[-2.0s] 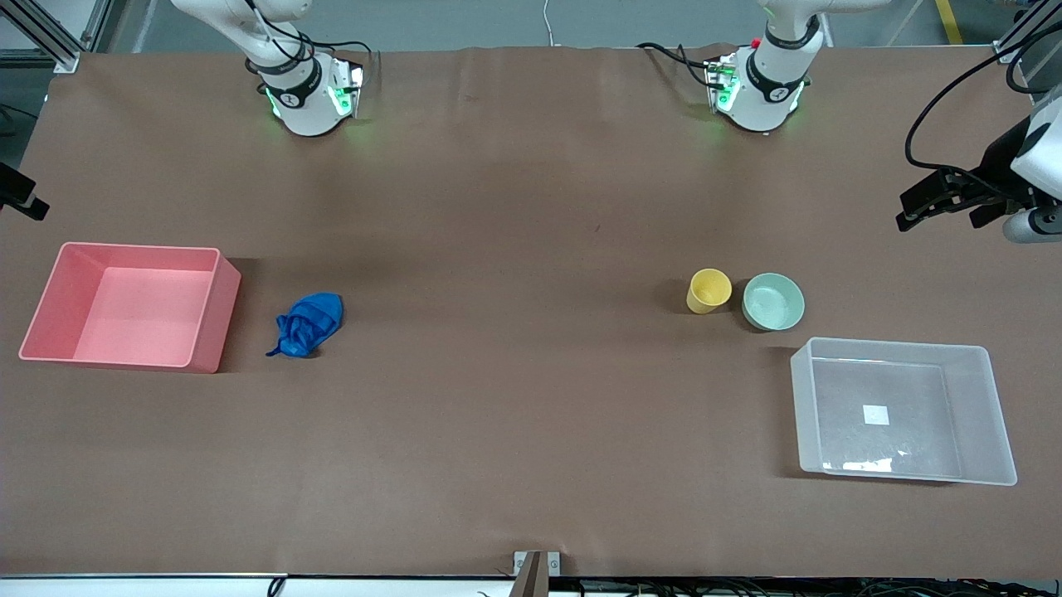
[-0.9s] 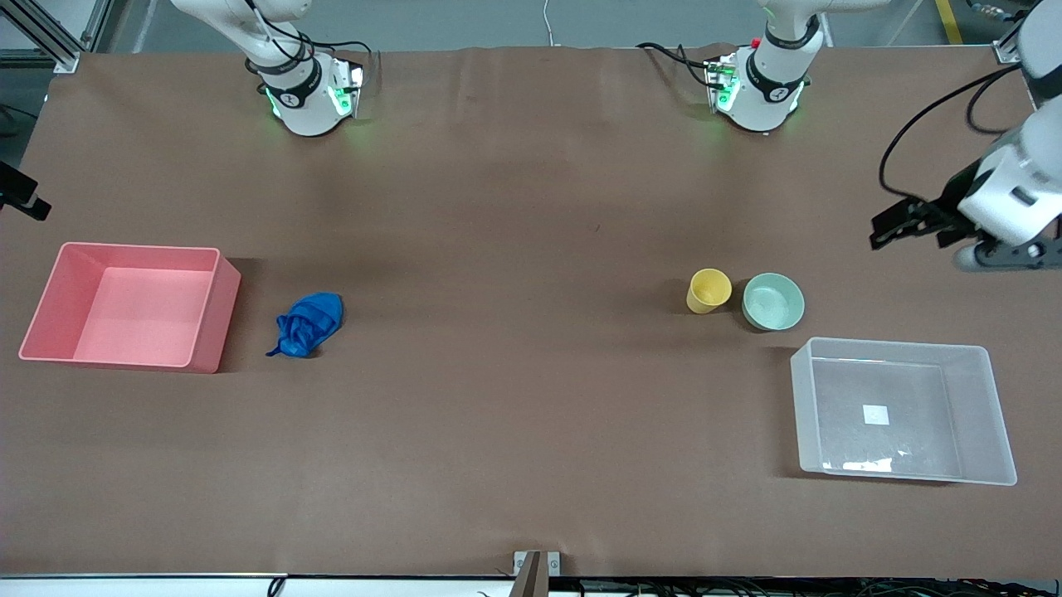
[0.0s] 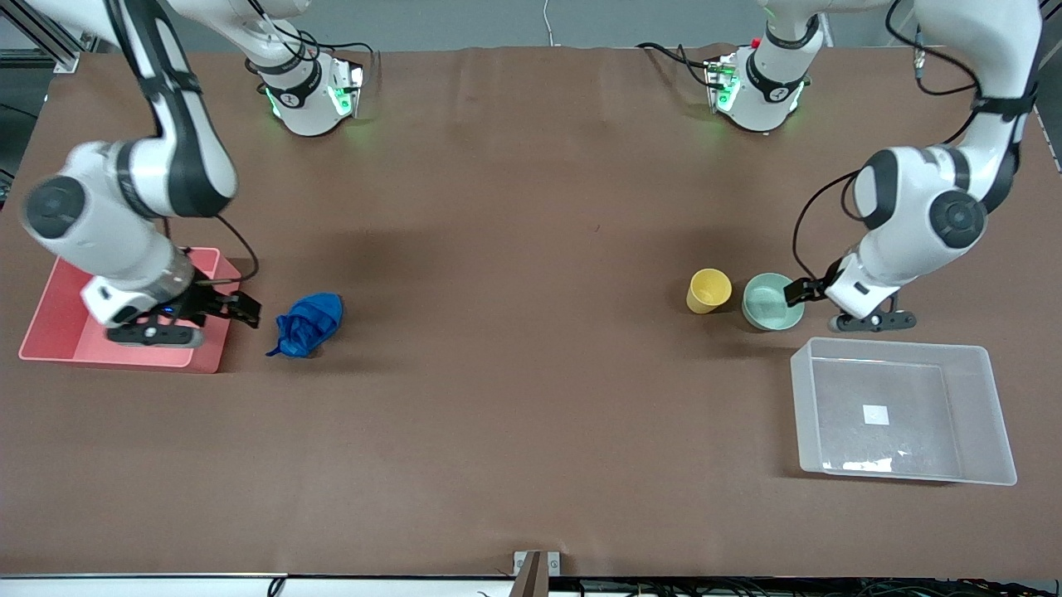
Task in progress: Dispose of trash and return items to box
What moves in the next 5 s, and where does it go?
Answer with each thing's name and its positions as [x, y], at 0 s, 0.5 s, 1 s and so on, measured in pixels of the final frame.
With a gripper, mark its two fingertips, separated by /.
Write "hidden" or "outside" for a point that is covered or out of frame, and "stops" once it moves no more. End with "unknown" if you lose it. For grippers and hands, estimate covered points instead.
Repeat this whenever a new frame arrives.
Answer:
crumpled blue cloth: [309, 323] [309, 323] [311, 325] [309, 331] [222, 333] [118, 312] [130, 300] [147, 306] [165, 312] stops
mint green bowl: [773, 302] [773, 302] [768, 303] [793, 300] [852, 343] [868, 388] [849, 392] stops
robot's left gripper: [789, 304]/[833, 302] [770, 316]/[810, 313] [778, 313]/[794, 313] [807, 298]/[809, 298] [886, 350]/[888, 350] [893, 394]/[895, 394] [871, 396]/[875, 396] [896, 405]/[935, 407] [850, 319]/[902, 323] [748, 285]/[794, 292] [714, 286]/[754, 295]
robot's right gripper: [207, 322]/[256, 324] [267, 333]/[310, 332] [297, 336]/[321, 334] [302, 340]/[310, 340] [198, 346]/[207, 347] [79, 315]/[88, 315] [124, 313]/[131, 312] [145, 317]/[170, 315] [103, 319]/[150, 319] [27, 277]/[83, 286] outside/[65, 216]

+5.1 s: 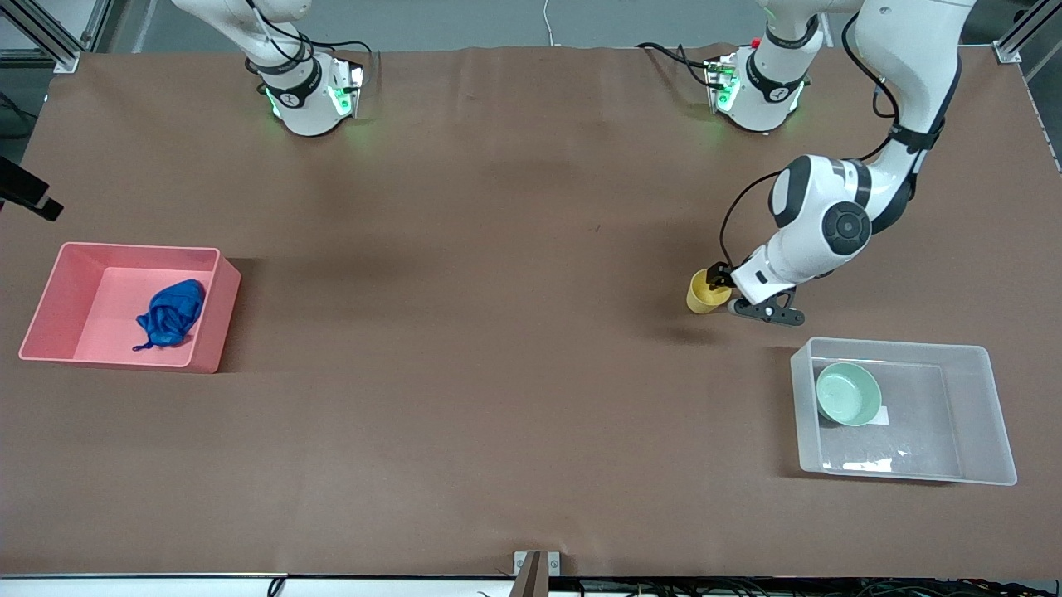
yellow cup: [709, 290] [710, 287] [776, 314] [856, 354] [876, 374] [865, 375] stops
robot's left gripper: [711, 287]/[748, 295] [719, 295]/[725, 297] [773, 318]/[775, 319] [892, 372]/[895, 372] [876, 379]/[878, 380] [874, 389]/[899, 391] [940, 343]/[998, 351] [918, 238]/[982, 241] [923, 216]/[990, 219] stops

